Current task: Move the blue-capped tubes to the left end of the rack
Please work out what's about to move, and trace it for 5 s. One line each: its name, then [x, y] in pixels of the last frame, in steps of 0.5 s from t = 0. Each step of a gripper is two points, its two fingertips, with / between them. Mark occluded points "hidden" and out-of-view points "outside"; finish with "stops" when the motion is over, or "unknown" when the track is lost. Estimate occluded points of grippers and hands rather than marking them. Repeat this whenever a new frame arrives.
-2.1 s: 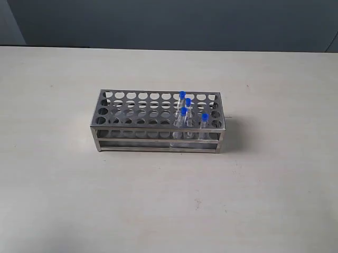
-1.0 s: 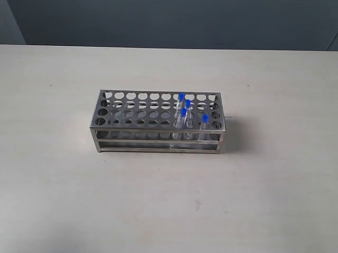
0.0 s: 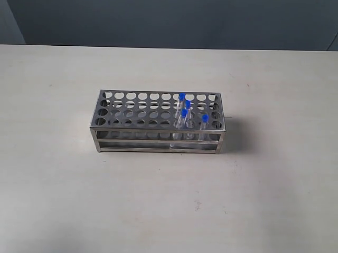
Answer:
blue-capped clear tube: [203, 131] [203, 131] [203, 131] [203, 131] [204, 130] [206, 129] [206, 128] [202, 97] [193, 41] hidden hidden
robot's right gripper: outside outside [248, 71]/[275, 63] [207, 107]/[230, 95] [195, 124]/[217, 110] [194, 117]/[216, 104] [199, 115]/[204, 112] [202, 106]/[208, 103] [207, 40]/[214, 36] [106, 51]/[112, 47] [98, 65]/[104, 61]

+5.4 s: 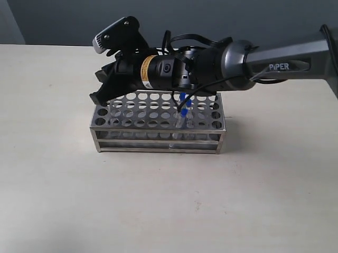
robot's right gripper: [98, 76]/[103, 72] [95, 80]/[100, 76] [96, 85]/[100, 81] [94, 84]/[99, 80] [97, 86]/[103, 81] [102, 81]/[114, 72] outside [252, 58]/[253, 57] [211, 106]/[233, 88] [227, 82]/[253, 72] [216, 46]/[235, 38]

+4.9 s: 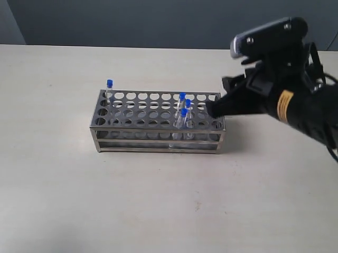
blue-capped clear tube: [189, 120] [189, 120] [189, 120] [189, 120] [189, 120] [189, 120] [189, 120] [189, 120] [189, 118] [191, 114] [186, 93]
robot's right gripper: [222, 85]/[246, 75] outside outside [267, 44]/[267, 44] [218, 105]/[231, 99] [197, 103]/[216, 92] [190, 100]/[208, 88] [182, 100]/[200, 87] [179, 111]/[196, 100] [184, 107]/[188, 104] [188, 79]/[194, 75]

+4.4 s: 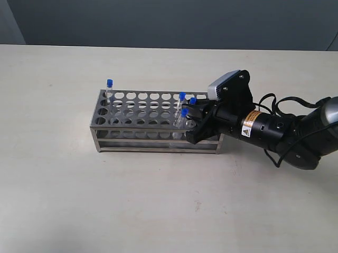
blue-capped clear tube: [191, 118] [193, 98] [159, 73] [124, 49] [99, 78] [102, 94] [107, 104] [109, 112] stops
robot's right gripper: [184, 107]/[188, 104] [188, 87]/[193, 83] [194, 49]/[200, 45] [112, 39]/[118, 34] [88, 69]/[93, 64] [92, 86]/[97, 82] [95, 97]/[101, 91] [93, 73]/[108, 62] [173, 64]/[188, 53] [176, 102]/[188, 91] [179, 103]/[190, 92]

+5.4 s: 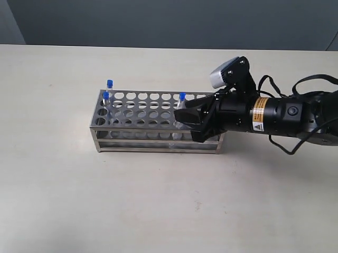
blue-capped clear tube: [178, 128] [178, 128] [178, 128] [173, 99] [120, 85] [95, 96] [99, 101] [105, 114] [107, 117] stops
robot's right gripper: [174, 115]/[185, 105] [173, 123]/[184, 114] [176, 119]/[180, 115] [171, 88]/[175, 84] [103, 67]/[109, 61] [88, 86]/[93, 80] [90, 95]/[95, 89] [91, 105]/[103, 93] [151, 39]/[160, 33] [169, 72]/[190, 61] [170, 84]/[195, 73]

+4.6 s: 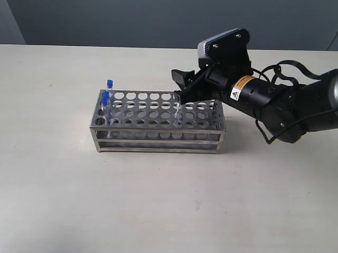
blue-capped clear tube: [179, 111] [176, 111] [178, 110] [178, 102] [178, 95] [160, 76] [119, 83] [98, 105] hidden [104, 128] [104, 128]
robot's right gripper: [173, 74]/[199, 62] [170, 85]/[195, 73] [168, 80]/[191, 68] [166, 99]/[186, 88] [170, 96]/[175, 94] [160, 50]/[166, 47] [86, 69]/[92, 64] [83, 91]/[88, 87] [81, 112]/[95, 97] [153, 12]/[153, 12] outside

